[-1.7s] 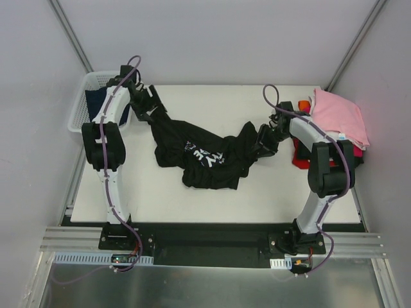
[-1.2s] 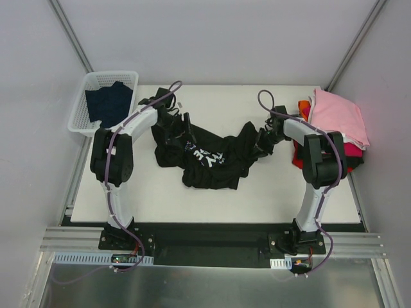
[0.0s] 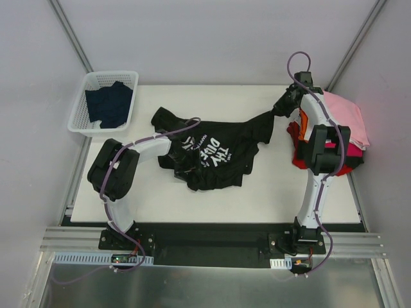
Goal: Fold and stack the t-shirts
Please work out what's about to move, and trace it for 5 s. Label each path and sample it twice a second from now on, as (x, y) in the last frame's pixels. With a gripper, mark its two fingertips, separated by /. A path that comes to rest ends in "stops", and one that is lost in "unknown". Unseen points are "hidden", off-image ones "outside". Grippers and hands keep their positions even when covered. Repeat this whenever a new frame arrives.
black t-shirt with white lettering: (212, 148) (214, 153) (215, 158) (217, 163) (217, 165) (217, 166) (217, 167) (218, 167) (217, 168) (214, 168) (213, 168)
robot's left gripper: (190, 181)/(203, 178) (193, 183)/(206, 180) (214, 203)/(215, 203) (213, 209)/(216, 209) (219, 207)/(241, 206) (211, 186)/(233, 186) (203, 173)/(208, 173) (209, 173)/(214, 173) (196, 185)/(204, 185) (161, 201)/(171, 199) (158, 192)/(177, 187)
robot's right gripper: (271, 113)/(271, 113) (274, 112)/(276, 115) (275, 110)/(278, 115) (240, 153)/(245, 156) (237, 161)/(242, 163) (234, 167)/(235, 168) (229, 173)/(229, 173) (224, 182)/(224, 182) (222, 185)/(222, 185) stops

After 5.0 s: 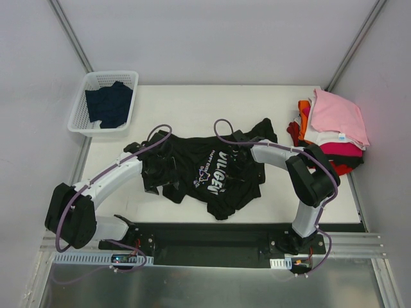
robot's left gripper: (159, 192)/(177, 187) (172, 193)/(188, 188) (182, 191)/(184, 190) (182, 191)/(182, 191) (172, 196)/(174, 196) (152, 225)/(169, 216) (159, 201)/(180, 192) (184, 162)/(197, 158) (164, 153)/(176, 147) (157, 149)/(167, 142) (158, 142)/(168, 134)
robot's right gripper: (223, 187)/(223, 187) (224, 187)/(224, 187) (224, 187)/(224, 187) (224, 188)/(224, 188) (224, 187)/(224, 187) (226, 189)/(226, 189) (232, 173)/(232, 173) (241, 138)/(246, 139) (258, 135)/(263, 138) (265, 127)/(271, 131) (263, 124)/(269, 129)

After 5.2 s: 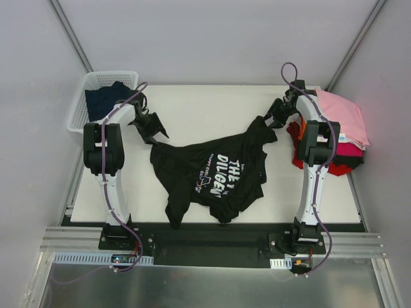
black t-shirt with white lettering: (212, 175) (212, 174) (212, 174) (212, 174) (212, 174) (213, 166) (214, 160) stops
robot's left gripper: (159, 143)/(168, 137) (161, 145)/(168, 140) (150, 147)/(161, 141) (151, 149)/(161, 144) (162, 145)/(162, 145) (159, 132)/(160, 131) (157, 122)/(158, 122) (151, 124)/(158, 121) (153, 136)/(169, 130) (154, 179)/(172, 173) (162, 183)/(178, 176)
robot's right gripper: (262, 122)/(268, 128) (254, 122)/(260, 129) (248, 119)/(256, 129) (249, 121)/(255, 129) (251, 129)/(251, 129) (262, 122)/(262, 122) (273, 119)/(273, 119) (272, 114)/(278, 120) (266, 130)/(274, 138) (256, 180)/(266, 185) (256, 187)/(265, 191)

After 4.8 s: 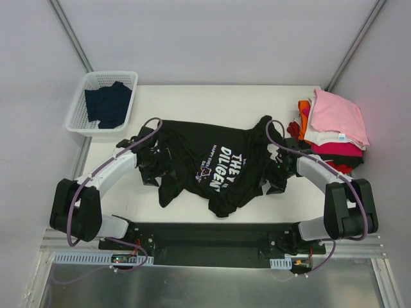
black t-shirt with white lettering: (214, 160) (214, 160) (214, 162) (213, 171) (212, 180) (211, 180) (211, 180) (210, 177) (206, 171) (203, 164) (203, 164)
robot's left gripper: (159, 184)/(176, 177) (169, 184)/(181, 179) (172, 179)/(173, 179) (163, 183)/(165, 183) (152, 197)/(168, 191) (170, 161)/(181, 157) (187, 153)/(194, 150) (175, 141)/(183, 137) (162, 138)/(170, 133) (181, 135)/(190, 130) (204, 154)/(213, 150)
robot's right gripper: (257, 187)/(266, 192) (251, 189)/(252, 189) (257, 185)/(257, 185) (270, 198)/(270, 198) (269, 206)/(279, 209) (257, 169)/(257, 169) (239, 161)/(239, 161) (226, 142)/(226, 142) (223, 131)/(226, 134) (250, 113)/(255, 117) (260, 128)/(265, 133)

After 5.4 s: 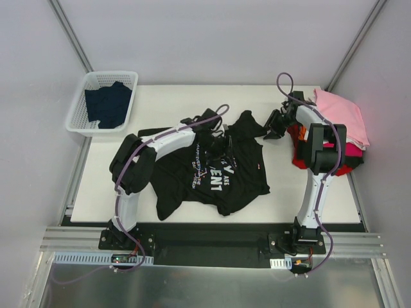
robot's left gripper: (224, 168)/(235, 165) (227, 182)/(237, 178) (225, 189)/(235, 186) (222, 195)/(232, 191) (217, 200)/(228, 197) (235, 170)/(252, 166) (177, 190)/(195, 182) (163, 195)/(182, 185) (153, 193)/(171, 182) (152, 210)/(169, 197) (153, 209)/(164, 201)
robot's right gripper: (260, 134)/(264, 138) (260, 129)/(264, 133) (261, 126)/(261, 126) (264, 118)/(264, 118) (264, 112)/(266, 116) (265, 128)/(270, 133) (253, 185)/(259, 188) (258, 199)/(264, 202) (261, 190)/(267, 192) (262, 193)/(268, 195) (261, 189)/(266, 190)

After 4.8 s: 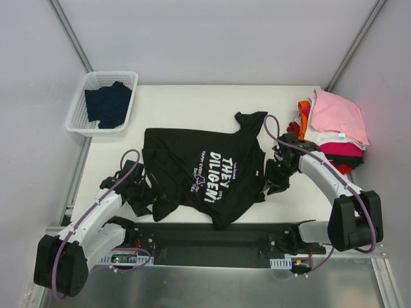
black t-shirt with white lettering: (205, 169) (205, 169) (205, 169) (205, 169) (198, 175) (196, 177) (195, 178) (194, 176) (193, 174) (199, 165) (202, 164)
robot's left gripper: (152, 211)/(167, 199) (154, 206)/(162, 200) (158, 205)/(158, 204) (157, 201)/(158, 200) (143, 207)/(143, 207) (131, 218)/(150, 204) (144, 205)/(154, 196) (182, 175)/(186, 172) (180, 164)/(186, 161) (192, 150)/(202, 146) (194, 149)/(212, 142)
robot's right gripper: (261, 191)/(267, 193) (260, 194)/(266, 196) (246, 187)/(252, 189) (244, 193)/(249, 194) (254, 194)/(259, 196) (262, 201)/(268, 202) (255, 190)/(255, 190) (227, 172)/(227, 172) (228, 161)/(228, 161) (245, 147)/(245, 147) (239, 143)/(239, 143)

